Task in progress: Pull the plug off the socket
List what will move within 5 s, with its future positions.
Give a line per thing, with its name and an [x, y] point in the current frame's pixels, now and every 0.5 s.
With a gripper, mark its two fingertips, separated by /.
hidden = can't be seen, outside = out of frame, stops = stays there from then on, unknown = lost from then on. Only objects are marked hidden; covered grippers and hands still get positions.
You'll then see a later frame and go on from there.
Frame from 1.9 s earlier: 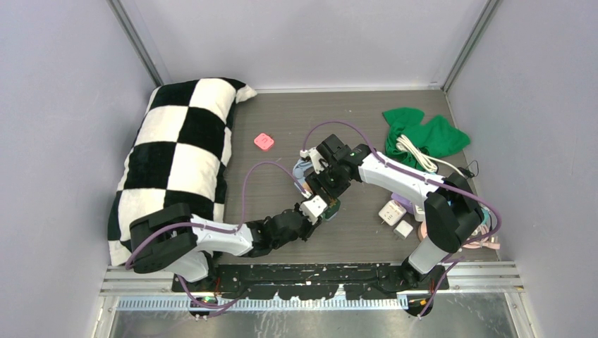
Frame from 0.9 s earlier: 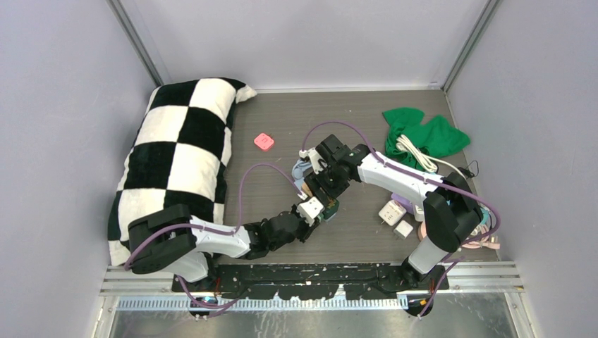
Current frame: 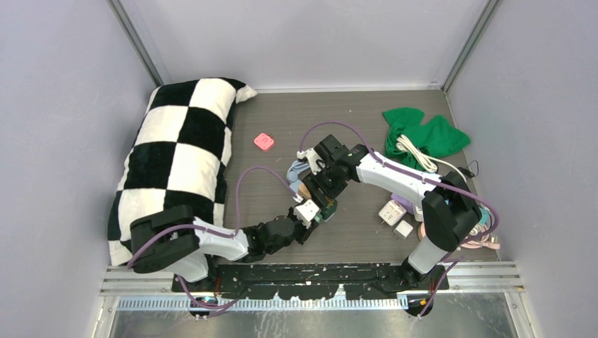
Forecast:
small light green charger plug: [318, 218] [317, 218] [317, 220] [314, 220] [304, 219] [288, 208] [278, 184] [277, 171] [265, 161] [255, 151] [246, 148]
robot's left gripper: [312, 217]/[317, 222] [310, 218]/[314, 223] [310, 220]/[314, 225] [309, 219]/[313, 224] [302, 220]/[306, 225] [283, 213]/[288, 216] [274, 187]/[280, 189] [275, 175]/[280, 176] [261, 166]/[267, 165] [250, 149]/[256, 148] [245, 137]/[257, 136]
robot's right gripper: [318, 206]/[329, 196] [318, 206]/[329, 195] [318, 206]/[330, 195] [318, 206]/[330, 195] [318, 206]/[330, 195] [329, 201]/[346, 187] [336, 197]/[349, 185] [340, 198]/[352, 187] stops

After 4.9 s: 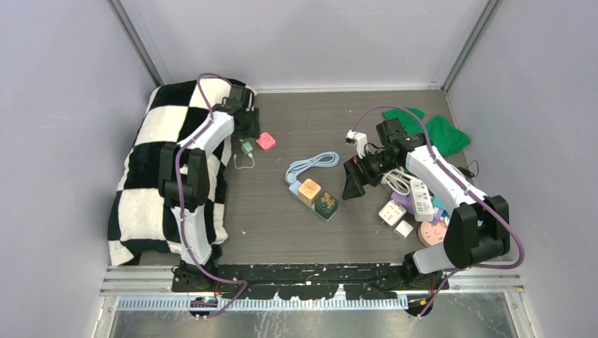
robot's left gripper: [245, 138]/[257, 138] [250, 133]/[267, 134] [263, 147]/[285, 161] [262, 171]/[281, 184] [261, 187]/[279, 197] [259, 194]/[275, 193] [260, 202]/[273, 194] [263, 205]/[276, 194] [280, 209]/[292, 195] [290, 200]/[299, 185] [302, 198]/[307, 187]
robot's right gripper: [344, 197]/[356, 185] [344, 199]/[355, 187] [344, 199]/[352, 185] [349, 199]/[354, 180] [339, 205]/[345, 186] [323, 210]/[336, 190] [320, 213]/[332, 193] [323, 210]/[331, 196] [330, 205]/[339, 193] [330, 208]/[339, 198] [327, 209]/[336, 200]

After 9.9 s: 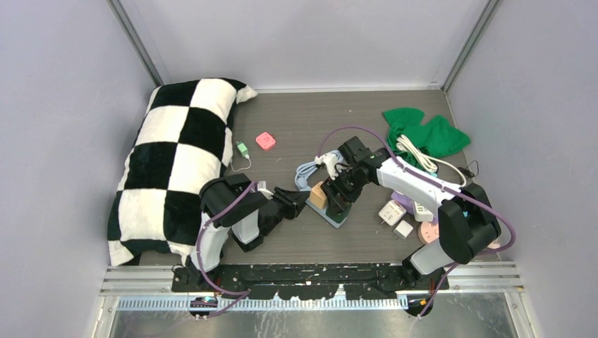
robot's right gripper: [331, 214]/[340, 203] [334, 210]/[344, 199] [334, 211]/[344, 200] [335, 211]/[343, 201] [337, 207]/[347, 197] [335, 211]/[344, 201] [337, 211]/[346, 200] [339, 211]/[348, 200] [340, 209]/[349, 198] [341, 205]/[350, 197] [335, 209]/[343, 200]

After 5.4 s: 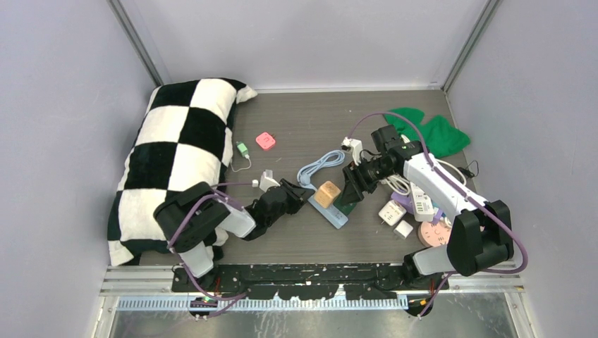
dark green cube adapter: [346, 203] [348, 200] [347, 200] [343, 198] [338, 194] [335, 194] [333, 194] [332, 195] [326, 196] [293, 184] [263, 166]
robot's left gripper: [309, 195]/[312, 190] [288, 198]/[301, 191] [260, 188]/[284, 186] [267, 186]/[290, 193] [306, 190]/[320, 219] [316, 187]/[331, 215] [325, 186]/[338, 207] [327, 188]/[337, 203] [323, 190]/[334, 204] [287, 180]/[301, 187] [255, 172]/[271, 172]
robot's right gripper: [341, 202]/[349, 194] [344, 198]/[352, 190] [344, 198]/[351, 191] [341, 198]/[347, 192] [335, 191]/[340, 188] [331, 190]/[335, 190] [328, 192]/[332, 192] [327, 192]/[331, 192] [327, 195]/[332, 194] stops

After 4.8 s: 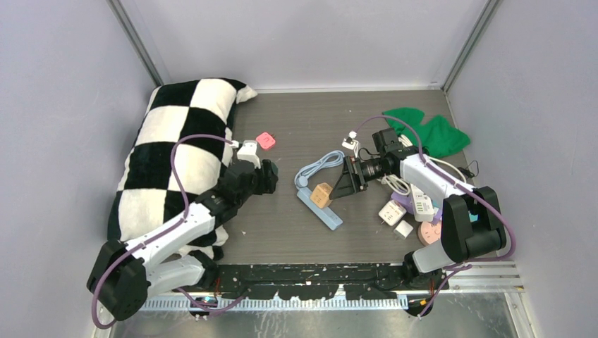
dark green cube adapter: [268, 174] [261, 162] stops
robot's left gripper: [260, 176]/[276, 177] [253, 167]/[269, 166] [249, 164]/[268, 161] [244, 157]/[269, 153] [248, 187]/[271, 181] [267, 201]/[283, 190] [279, 204]/[294, 192] [285, 207]/[298, 192] [294, 204]/[303, 190] [301, 202]/[306, 192] [305, 197]/[308, 193]
robot's right gripper: [330, 197]/[336, 195] [331, 196]/[338, 195] [332, 196]/[339, 194] [333, 197]/[340, 195] [334, 192]/[346, 188] [323, 193]/[336, 188] [318, 199]/[331, 193] stops

